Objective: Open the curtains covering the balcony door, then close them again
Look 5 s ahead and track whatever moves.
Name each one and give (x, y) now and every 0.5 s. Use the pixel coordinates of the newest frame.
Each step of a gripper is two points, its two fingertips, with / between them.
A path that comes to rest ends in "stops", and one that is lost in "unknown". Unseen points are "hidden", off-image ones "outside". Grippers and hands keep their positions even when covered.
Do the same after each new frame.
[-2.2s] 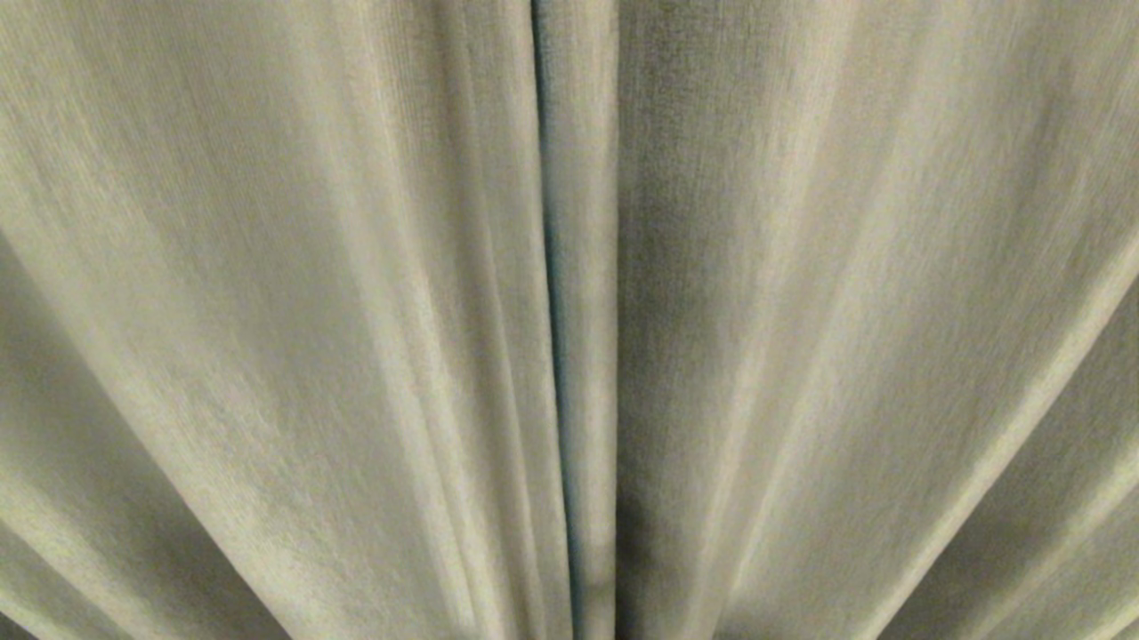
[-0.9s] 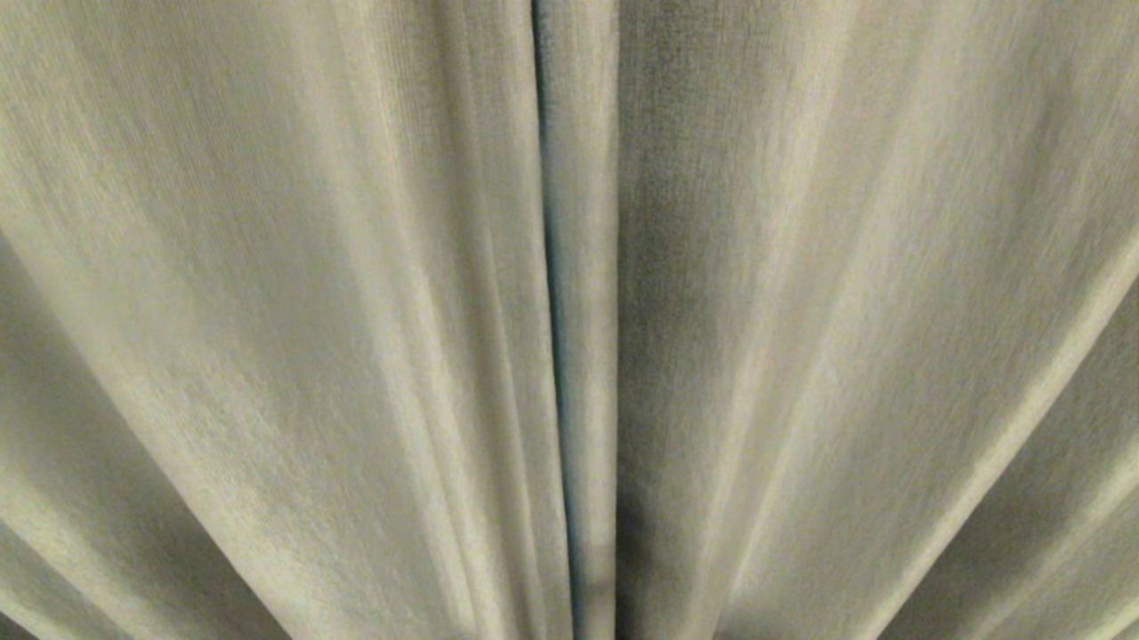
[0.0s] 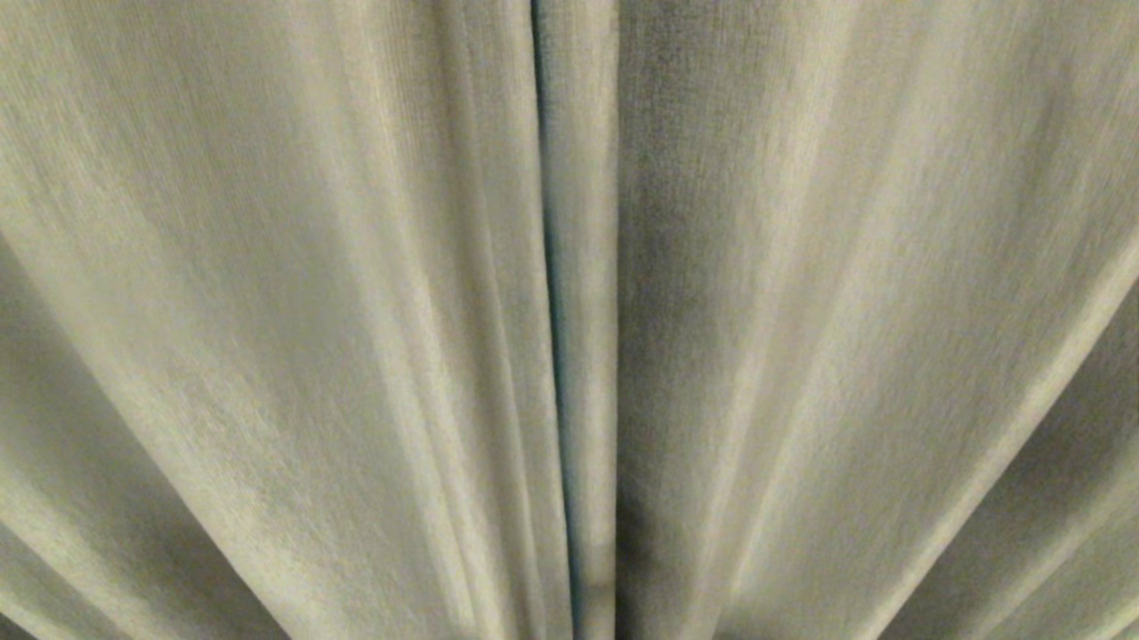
beige heavy curtain: (851, 320) (851, 320) (851, 320) (851, 320) (851, 320) (851, 320) (853, 320) (855, 320) (859, 318) (873, 316) (903, 318)
right gripper: outside outside outside (989, 238)/(1003, 221) (983, 216)/(995, 202) (1022, 185)/(1033, 173) (1077, 139)/(1085, 125) (1121, 101)/(1127, 87) outside outside outside

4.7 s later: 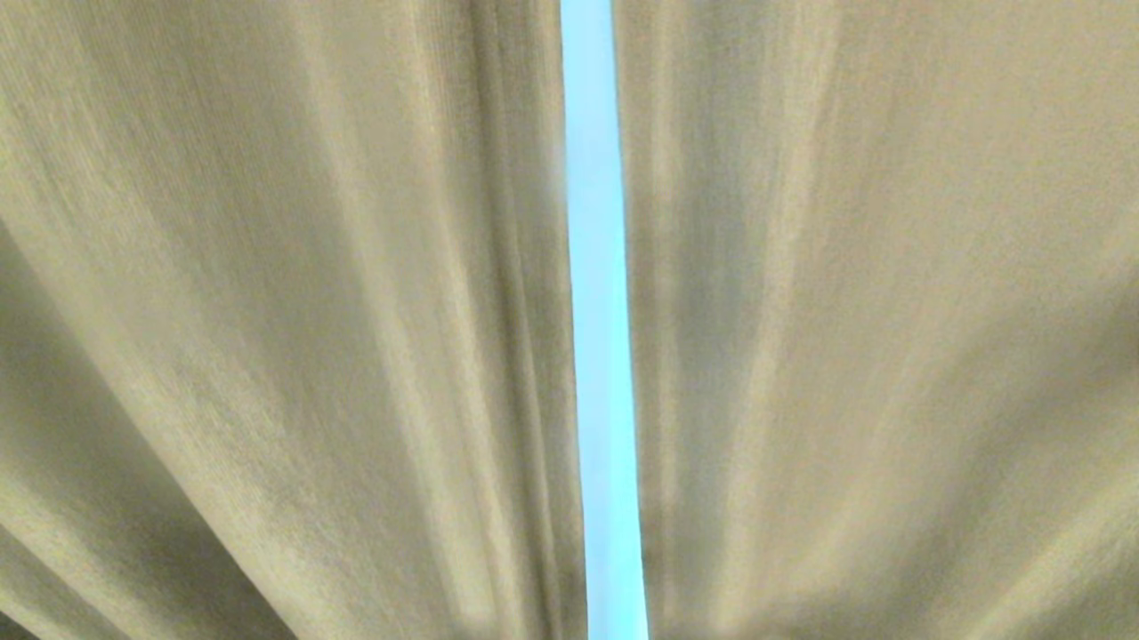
beige heavy curtain: (885, 316) (920, 320) (949, 328) (965, 336) (965, 342) (970, 355) (986, 399) (1010, 433) (1027, 473) (1056, 528) (1091, 586)
beige heavy curtain: (287, 322) (280, 323) (271, 327) (220, 347) (148, 386) (106, 490) (88, 537) (70, 569) (52, 589) (40, 600) (31, 610)

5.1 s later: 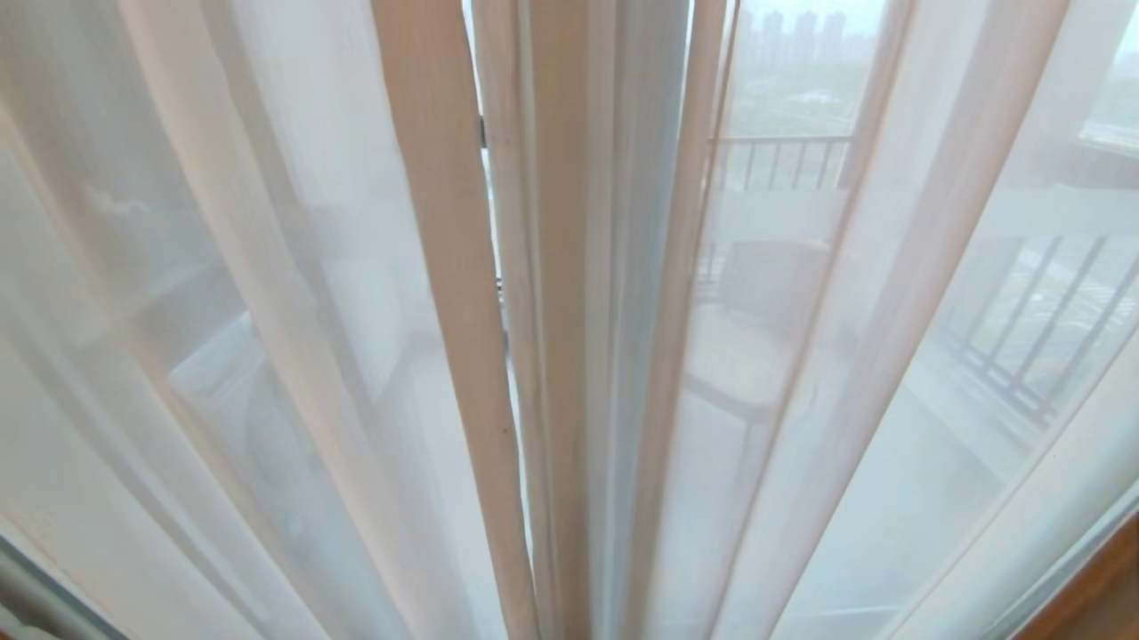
beige heavy curtain: (1102, 599) (1121, 620) (1112, 615) (1111, 614) (1109, 613) (1111, 615) (1105, 612) (1111, 616) (1116, 621) (1124, 627) (1129, 631)
beige heavy curtain: (30, 612) (22, 618) (16, 622) (14, 624) (12, 626) (15, 623) (21, 619) (17, 623) (12, 628) hidden hidden

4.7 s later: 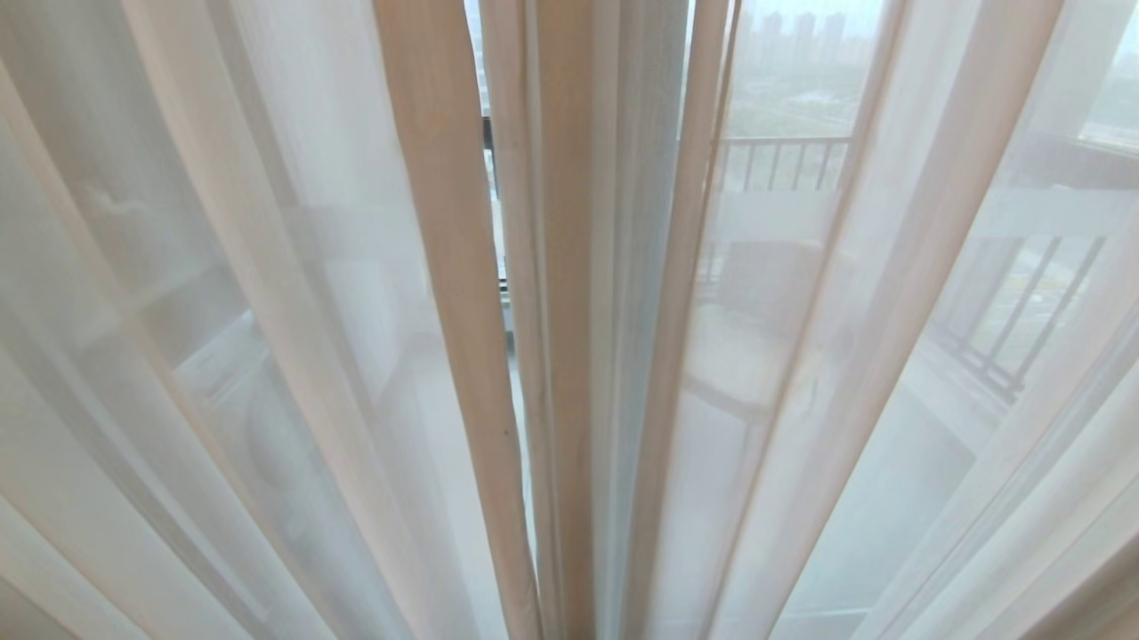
left gripper: outside outside outside outside (5, 596)/(9, 604) (78, 388)/(81, 419) (235, 169)/(236, 194) (376, 55)/(376, 70) (456, 3)/(456, 15) (470, 12)/(470, 24) (475, 20)/(475, 30)

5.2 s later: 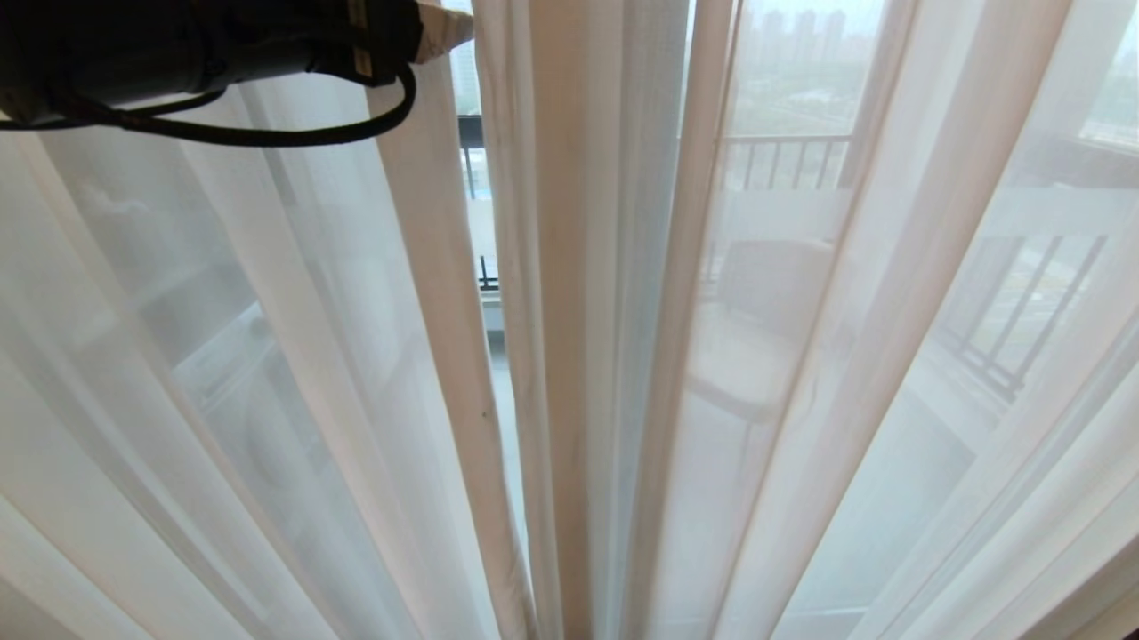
white sheer curtain: (247, 331) (244, 331) (235, 333) (223, 337) (201, 346) (173, 359) (166, 365) (170, 367) (171, 373) (159, 373) (141, 388)
left gripper: (472, 21)/(472, 32) (439, 9)/(439, 20) outside outside outside outside outside outside outside outside outside

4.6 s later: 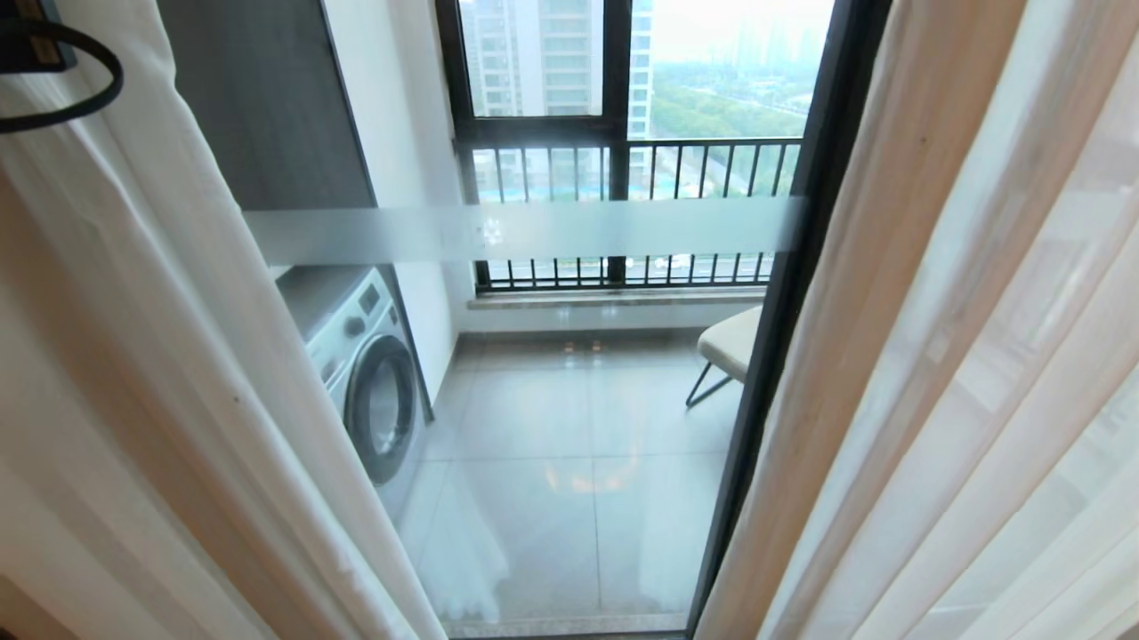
white sheer curtain: (157, 373) (137, 391) (123, 406) (118, 418) (114, 429) (107, 454) (98, 487) (83, 526) (79, 537) (85, 516) (96, 497)

